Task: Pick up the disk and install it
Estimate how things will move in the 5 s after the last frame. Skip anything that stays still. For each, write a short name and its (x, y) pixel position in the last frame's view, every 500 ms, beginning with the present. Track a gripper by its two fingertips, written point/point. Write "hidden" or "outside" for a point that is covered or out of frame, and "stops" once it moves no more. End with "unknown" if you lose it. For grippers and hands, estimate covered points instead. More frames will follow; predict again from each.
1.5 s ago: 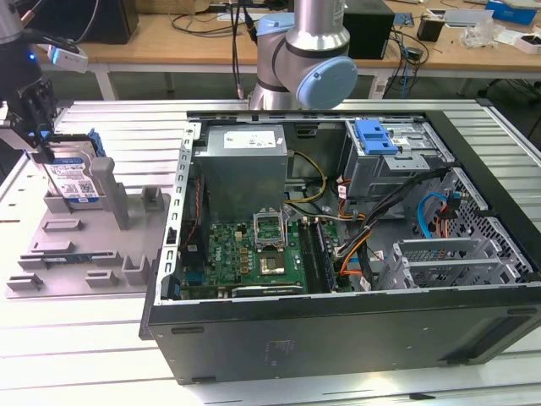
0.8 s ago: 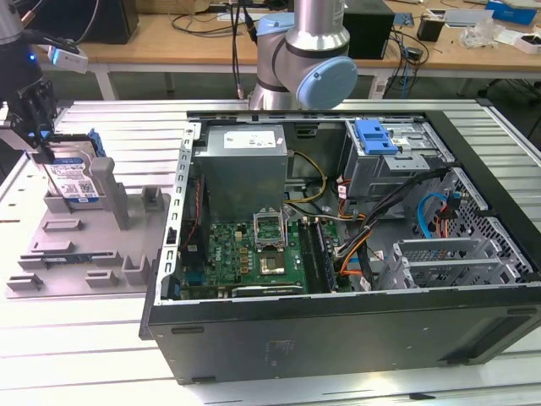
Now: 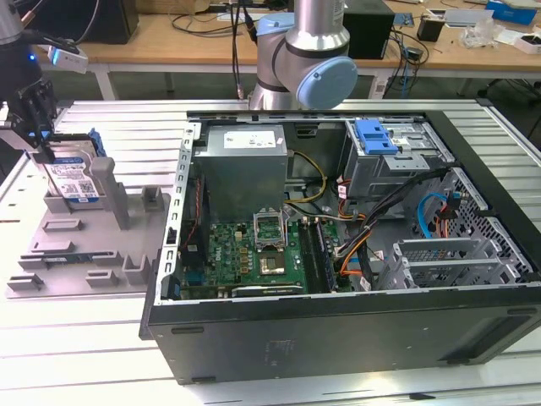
hard drive in blue caddy: (74, 174) (74, 174) (74, 174) (73, 173) (72, 170) (65, 158) (56, 142) (51, 132) (46, 119) (40, 104) (34, 89)
gripper: (54, 153)/(48, 163) (54, 153)/(48, 163) (54, 153)/(48, 163) (54, 152)/(48, 162) (52, 149)/(46, 159) (46, 137)/(39, 147) (35, 117)/(28, 126) (29, 106)/(21, 116) (21, 90)/(13, 100) (13, 75)/(4, 84) (5, 60)/outside

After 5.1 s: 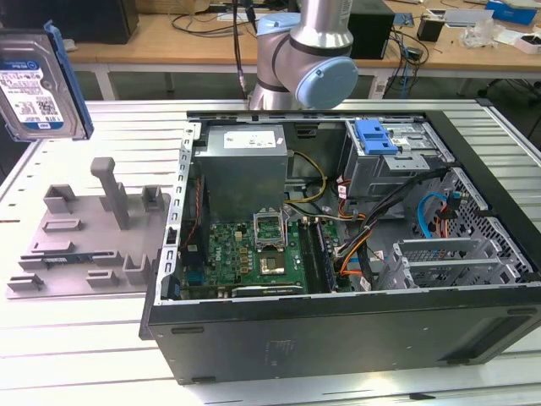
hard drive in blue caddy: (33, 85) (29, 78) (26, 70) (22, 62) (21, 61) (22, 60) (27, 59) (36, 60) (48, 62) (60, 64) (76, 66)
gripper: (4, 58)/outside outside outside outside outside outside outside (7, 34)/outside (22, 35)/(12, 43) (36, 36)/(26, 44) (49, 38)/(40, 46)

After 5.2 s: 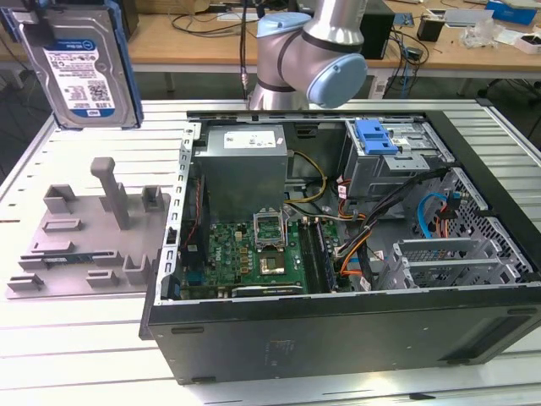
hard drive in blue caddy: (82, 67) (98, 69) (119, 71) (145, 74) (168, 77) (190, 79) (212, 81) (239, 83) (271, 86) (300, 89) (330, 92)
gripper: (56, 39)/(47, 47) (74, 41)/(67, 50) (95, 43)/(89, 52) (124, 46)/(120, 56) (144, 47)/(141, 58) (171, 50)/(169, 61) (192, 52)/(191, 63) (216, 54)/(215, 66) (245, 56)/(246, 69) (284, 60)/(287, 73) (306, 62)/(310, 75)

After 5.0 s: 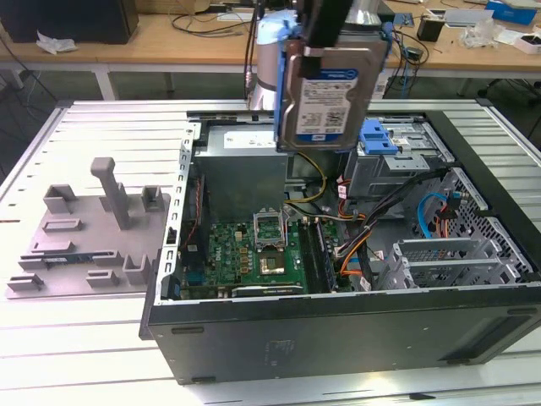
hard drive in blue caddy: (330, 92) (348, 95) (370, 101) (375, 107) (382, 114) (388, 121) (395, 128) (399, 133) stops
gripper: (306, 62)/(310, 75) (331, 64)/(336, 78) (344, 66)/(350, 80) (350, 76)/(356, 91) (361, 89)/(369, 106) (373, 98)/(381, 116) stops

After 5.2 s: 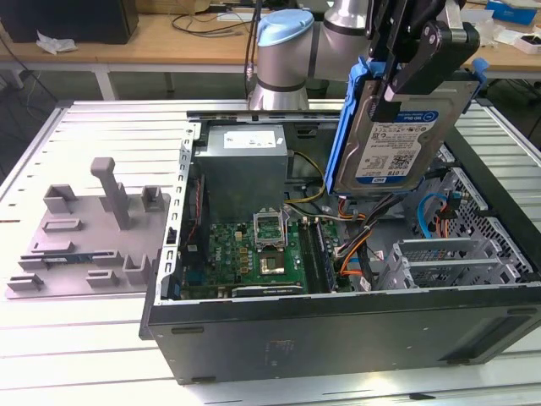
hard drive in blue caddy: (399, 133) (402, 137) (405, 141) (407, 144) (409, 145) (411, 148) (422, 154) (439, 161) (456, 167) (472, 168) (488, 170)
gripper: (373, 99)/(382, 117) (375, 103)/(384, 121) (378, 107)/(386, 126) (380, 108)/(387, 127) (380, 108)/(387, 127) (382, 111)/(389, 130) (388, 117)/(396, 137) (406, 121)/(416, 142) (431, 130)/(442, 152) (451, 131)/(463, 153) (472, 132)/(485, 153)

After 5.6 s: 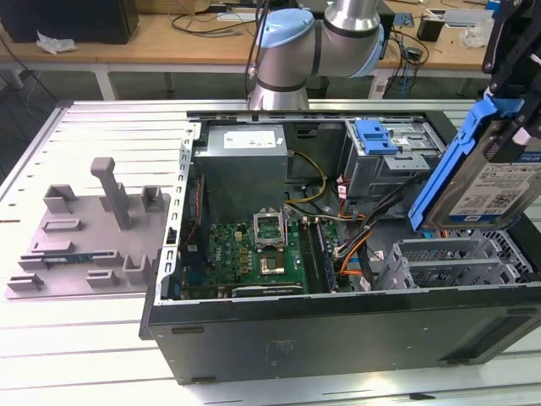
gripper: (483, 134)/(498, 155) (483, 134)/(498, 155) (480, 134)/(496, 156) (479, 136)/(496, 157) (479, 136)/(496, 157) (480, 136)/(496, 157) (480, 136)/(496, 158) (480, 138)/(496, 159) (479, 141)/(495, 162) stops

